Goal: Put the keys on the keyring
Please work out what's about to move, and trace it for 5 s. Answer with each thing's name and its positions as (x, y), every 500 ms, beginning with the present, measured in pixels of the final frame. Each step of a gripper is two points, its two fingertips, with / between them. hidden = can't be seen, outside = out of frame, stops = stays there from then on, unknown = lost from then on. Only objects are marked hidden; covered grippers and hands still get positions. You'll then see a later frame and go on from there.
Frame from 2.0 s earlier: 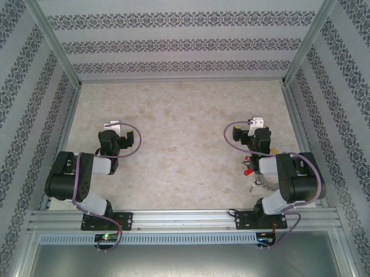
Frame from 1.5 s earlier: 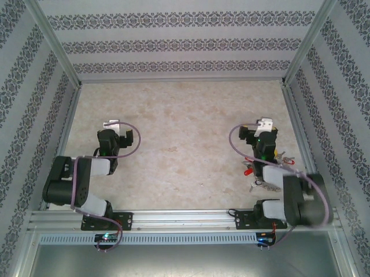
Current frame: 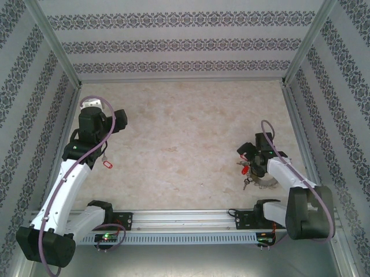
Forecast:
large metal keyring with tagged keys: (265, 171) (228, 164) (178, 138) (175, 137) stops
robot's right gripper: (242, 152)/(255, 167) (200, 147)/(216, 157) (158, 128)/(174, 136) (175, 139)/(186, 140) (179, 150)/(182, 150) (177, 147)/(179, 147) stops

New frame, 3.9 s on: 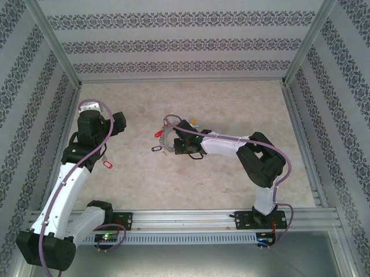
robot's left gripper: (97, 122)/(119, 116) (97, 122)/(120, 116) (98, 122)/(120, 116) (98, 122)/(120, 116) (98, 122)/(120, 116) (99, 122)/(120, 116) (99, 122)/(121, 116) (103, 123)/(124, 116) (129, 141)/(147, 137) (146, 139)/(161, 140) (145, 139)/(161, 140)
robot's right gripper: (179, 147)/(180, 147) (179, 148)/(180, 148) (178, 148)/(180, 148) (176, 148)/(179, 148) (176, 148)/(177, 148) (176, 146)/(179, 146) (179, 146)/(180, 146) (180, 145)/(180, 145) (182, 144)/(182, 144) (184, 146)/(184, 145) (186, 148)/(188, 148)

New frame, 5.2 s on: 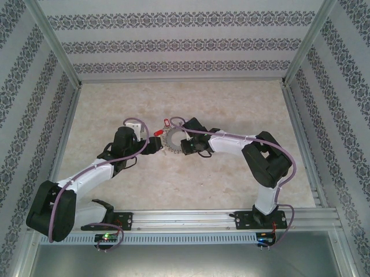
large metal keyring with tagged keys: (177, 137) (177, 137) (177, 137) (180, 143) (183, 151) (186, 159) (188, 163) (187, 163) (185, 161) (187, 160) (190, 158)
robot's left gripper: (143, 140)/(159, 140) (142, 140)/(158, 141) (141, 140)/(158, 140) (140, 139)/(157, 140) (155, 127)/(166, 136) (179, 141)/(180, 147) (185, 148)/(185, 154) (186, 149)/(186, 150) (187, 149)/(187, 150) (189, 147)/(189, 147) (191, 146)/(191, 147)
robot's right gripper: (185, 148)/(187, 147) (186, 151)/(189, 151) (184, 151)/(187, 150) (186, 148)/(186, 148) (186, 137)/(186, 137) (187, 138)/(187, 138) (186, 149)/(186, 149) (186, 149)/(186, 149) (189, 152)/(191, 143) (195, 156)/(197, 149) (194, 151)/(195, 147)

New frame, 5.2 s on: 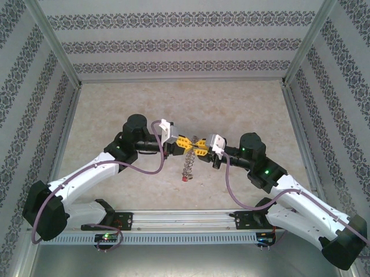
robot's left gripper: (192, 146)/(192, 147) (195, 146)/(195, 146) (195, 142)/(195, 149) (195, 144)/(195, 153) (194, 143)/(194, 149) (193, 149)/(193, 149) (193, 150)/(193, 151) (194, 147)/(194, 147) (195, 144)/(195, 145) (178, 130)/(185, 153) (112, 142)/(135, 139)

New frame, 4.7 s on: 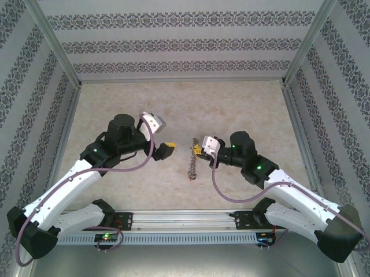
large metal keyring with tagged keys: (193, 159) (192, 159) (190, 160) (192, 161) (193, 161) (192, 160) (193, 160) (193, 160) (194, 160) (193, 164) (189, 171)
key with red tag: hidden hidden (106, 162) (106, 162) (106, 162) (106, 162) (107, 162) (117, 160) (149, 153) (172, 152) (181, 158)
robot's left gripper: (161, 126)/(175, 144) (104, 156)/(124, 146) (108, 163)/(114, 158) (101, 161)/(108, 157) (102, 163)/(108, 160) (103, 162)/(105, 160) (104, 162)/(106, 161) (110, 158)/(111, 158) (145, 140)/(146, 140) (172, 149)/(172, 149) (181, 153)/(181, 154)
robot's right gripper: (194, 149)/(194, 149) (191, 152)/(191, 152) (194, 149)/(194, 149) (195, 150)/(195, 150) (195, 150)/(195, 150) (195, 150)/(195, 150) (195, 150)/(195, 150) (195, 151)/(195, 151) (196, 149)/(196, 149) (195, 153)/(195, 153) (190, 160)/(190, 160)

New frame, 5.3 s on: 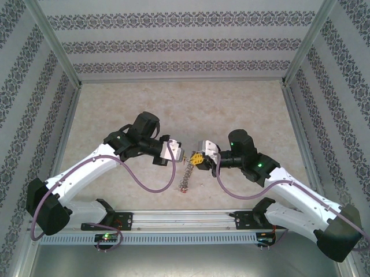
robot's left gripper: (184, 157)/(184, 158) (186, 156)/(186, 157) (186, 158)/(186, 159) (186, 162)/(186, 162) (186, 164)/(185, 164) (185, 165)/(185, 165) (186, 162)/(186, 162) (190, 157)/(188, 163) (183, 155)/(182, 164) (181, 151)/(181, 161) (185, 148)/(186, 156)
robot's right gripper: (191, 162)/(191, 162) (190, 161)/(190, 161) (190, 162)/(190, 162) (189, 165)/(189, 165) (189, 166)/(189, 166) (189, 166)/(189, 166) (191, 161)/(191, 161) (193, 155)/(193, 155) (192, 153)/(192, 153) (189, 154)/(189, 154) (188, 153)/(188, 153)

